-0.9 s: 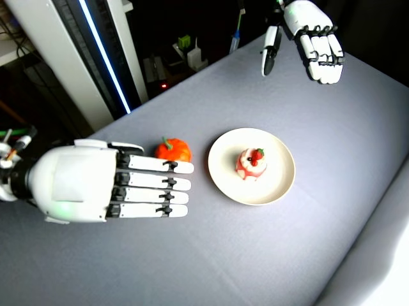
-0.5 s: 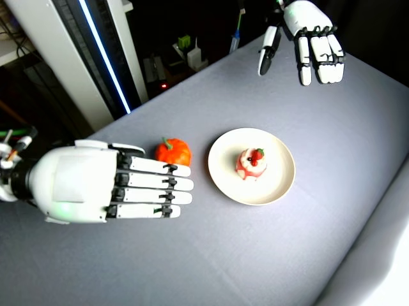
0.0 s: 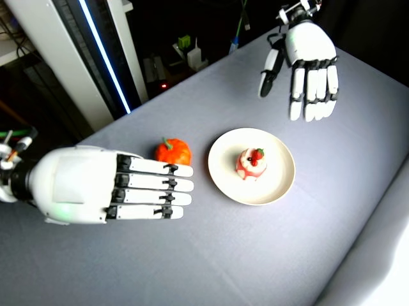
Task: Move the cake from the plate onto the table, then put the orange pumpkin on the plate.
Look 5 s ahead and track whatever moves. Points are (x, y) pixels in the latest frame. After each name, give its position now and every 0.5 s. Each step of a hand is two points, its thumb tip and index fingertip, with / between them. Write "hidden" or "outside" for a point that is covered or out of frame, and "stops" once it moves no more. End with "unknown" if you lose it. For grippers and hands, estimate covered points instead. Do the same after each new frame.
small strawberry cake: (251, 164) (251, 164) (251, 164) (251, 164) (251, 164) (252, 154) (272, 131) (279, 104) (275, 97) stops
left robot hand: (143, 160)/(192, 171) (150, 165)/(196, 179) (149, 171)/(196, 185) (149, 177)/(197, 190) (148, 181)/(196, 194) (146, 183)/(195, 193) (143, 184)/(193, 194) (140, 183)/(190, 195) (141, 182)/(190, 193) (138, 175)/(185, 184) (149, 148)/(189, 147)
right robot hand: (262, 96)/(294, 119) (266, 115)/(298, 147) (254, 126)/(278, 160) (242, 136)/(259, 174) (240, 144)/(251, 182) (246, 145)/(253, 170) (266, 123)/(273, 147) (273, 97)/(280, 119) (266, 91)/(279, 115) (252, 83)/(280, 113) (251, 70)/(294, 83)

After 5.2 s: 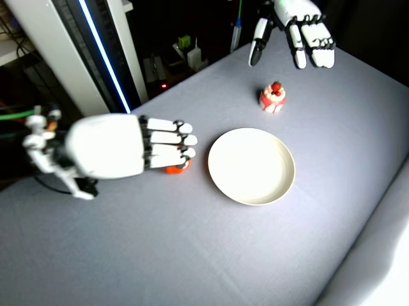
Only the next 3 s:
orange pumpkin: (173, 156) (173, 156) hidden hidden hidden hidden (254, 153)
left robot hand: (155, 135)/(191, 129) (163, 140)/(196, 136) (165, 145)/(190, 145) (176, 141)/(204, 145) (232, 134)/(257, 135) (251, 140)/(277, 143) (231, 132)/(291, 132)
right robot hand: (252, 65)/(301, 68) (258, 59)/(312, 57) (259, 59)/(313, 57) (258, 59)/(310, 61) (259, 62)/(307, 64) (257, 61)/(313, 59) (261, 61)/(317, 57)

